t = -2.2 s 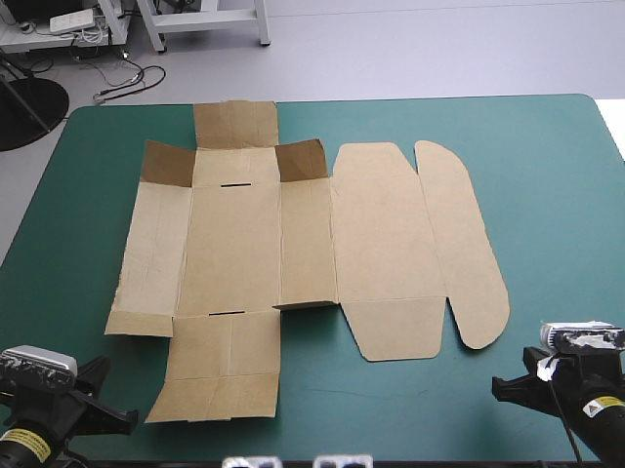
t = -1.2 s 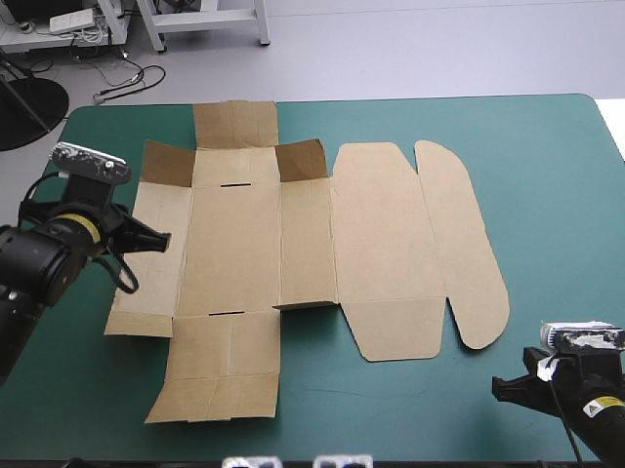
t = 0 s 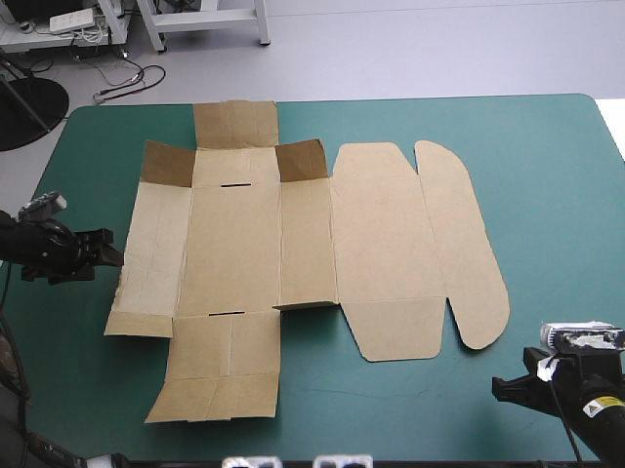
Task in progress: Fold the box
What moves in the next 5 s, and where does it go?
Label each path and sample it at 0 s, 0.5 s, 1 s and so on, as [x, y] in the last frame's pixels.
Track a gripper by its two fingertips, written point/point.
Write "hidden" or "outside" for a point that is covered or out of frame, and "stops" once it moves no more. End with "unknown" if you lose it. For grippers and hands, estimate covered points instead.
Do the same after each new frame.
brown cardboard box: [298, 255] [298, 255] [298, 255] [293, 244] [289, 234] [305, 278] [336, 309] [342, 315] stops
left gripper: [115, 271]/[124, 258] [139, 277]/[145, 263] [162, 268]/[166, 262] [165, 228]/[168, 225] [168, 188]/[171, 188] [229, 159]/[231, 165] [283, 173]/[283, 180] [301, 177]/[301, 183] [307, 181]/[307, 187] stops
right gripper: [526, 351]/[576, 351] [526, 351]/[576, 351] [526, 351]/[576, 351] [526, 351]/[576, 351] [526, 351]/[576, 351] [526, 351]/[576, 351] [528, 348]/[578, 349] [537, 312]/[583, 315] [540, 205]/[570, 205] [481, 171]/[486, 167] [476, 196]/[481, 191]

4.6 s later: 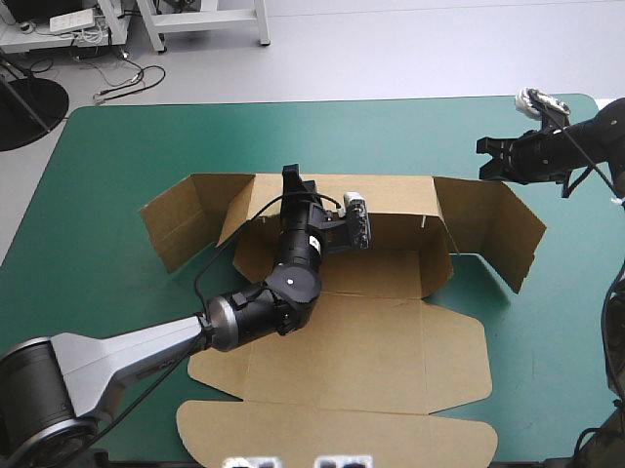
brown cardboard box: [342, 315] [337, 316] [333, 317] [330, 318] [328, 319] [332, 319] [336, 319] [339, 318] [341, 317] [342, 317] [325, 321]
left gripper: [307, 181]/[307, 187] [306, 181]/[306, 187] [306, 182]/[306, 188] [306, 182]/[306, 188] [307, 182]/[307, 188] [308, 182]/[308, 188] [308, 182]/[308, 188] [324, 184]/[323, 205] [343, 185]/[342, 225] [213, 124]/[264, 109] [40, 132]/[89, 131]
right gripper: [479, 175]/[484, 171] [476, 198]/[481, 194] [461, 224]/[465, 219] [446, 250]/[450, 245] [432, 266]/[437, 263] [427, 249]/[436, 246] [421, 231]/[435, 230] [420, 226]/[433, 225] [419, 225]/[432, 224] [420, 223]/[432, 223] [417, 233]/[430, 233]

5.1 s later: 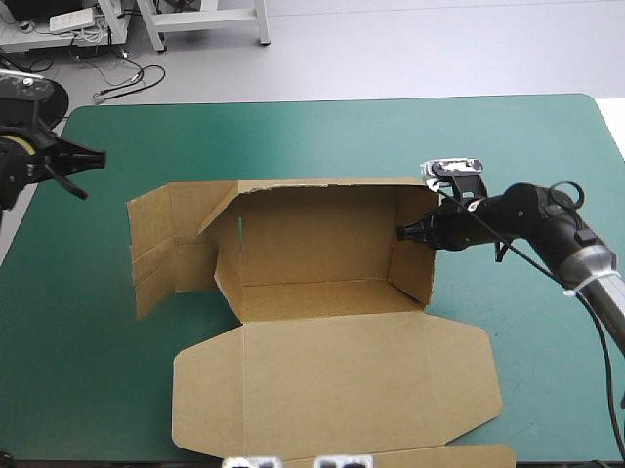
brown cardboard box: [322, 322] [325, 312] [325, 312] [325, 312] [332, 312] [340, 284] [347, 256] [354, 232] [358, 223] [354, 221] [345, 225]
left gripper: [15, 137]/[61, 140] [27, 201]/[61, 205] [27, 203]/[61, 207] [30, 203]/[64, 207] [41, 200]/[74, 203] [85, 180]/[107, 184] [129, 159]/[140, 165] [170, 143]/[172, 150] [200, 144]/[201, 151] [218, 148]/[218, 155] [228, 155]/[228, 162]
right gripper: [416, 235]/[430, 235] [407, 201]/[430, 203] [425, 172]/[458, 174] [417, 226]/[444, 223] [409, 231]/[421, 230] [434, 200]/[443, 201] [459, 169]/[466, 172] [476, 143]/[482, 147] [465, 135]/[471, 140] [452, 131]/[458, 135] [436, 130]/[443, 133]

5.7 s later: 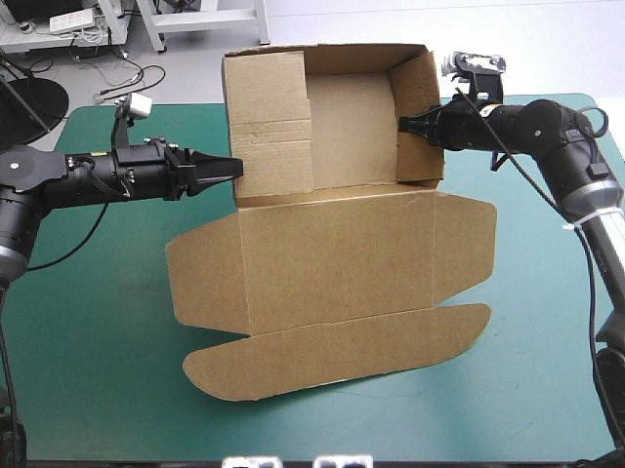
brown cardboard box: [332, 229] [327, 241] [321, 252] [316, 265] [312, 282] [308, 299] [317, 325] [314, 325] [315, 326] [325, 323] [329, 322]
left gripper: [242, 164]/[242, 172] [231, 168]/[232, 175] [220, 172]/[222, 179] [212, 177]/[216, 184] [214, 185]/[223, 190] [216, 194]/[229, 196] [239, 226]/[249, 228] [244, 226]/[256, 231] [237, 221]/[258, 232] [211, 168]/[236, 172] [138, 180]/[172, 186]
right gripper: [415, 128]/[423, 130] [402, 138]/[411, 139] [390, 148]/[398, 148] [381, 160]/[390, 159] [386, 179]/[395, 178] [392, 197]/[400, 197] [400, 239]/[409, 238] [395, 241]/[409, 239] [387, 235]/[418, 231] [402, 190]/[435, 190] [402, 196]/[432, 197]

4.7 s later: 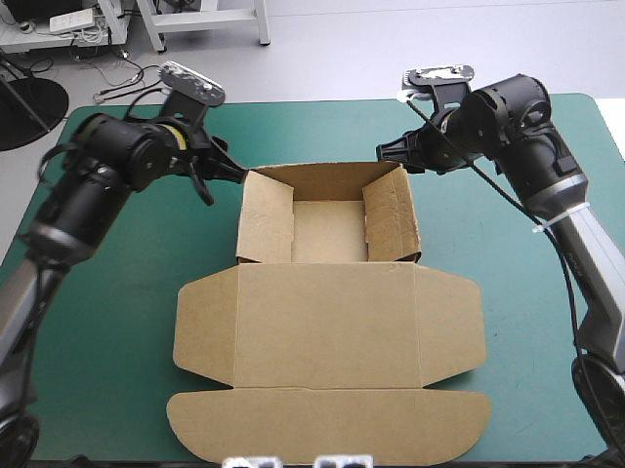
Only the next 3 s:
brown cardboard box: [329, 322] [329, 322] [352, 319] [489, 279] [527, 285] stops
left gripper: [200, 146]/[227, 147] [94, 203]/[133, 213] [63, 329]/[105, 336] [55, 358]/[99, 364] [48, 353]/[92, 359] [57, 353]/[101, 361] [72, 369]/[116, 377]
right gripper: [408, 171]/[441, 173] [397, 215]/[425, 215] [415, 221]/[424, 220] [579, 193]/[588, 192] [615, 205]/[623, 206] [614, 193]/[623, 195] [590, 246]/[623, 246]

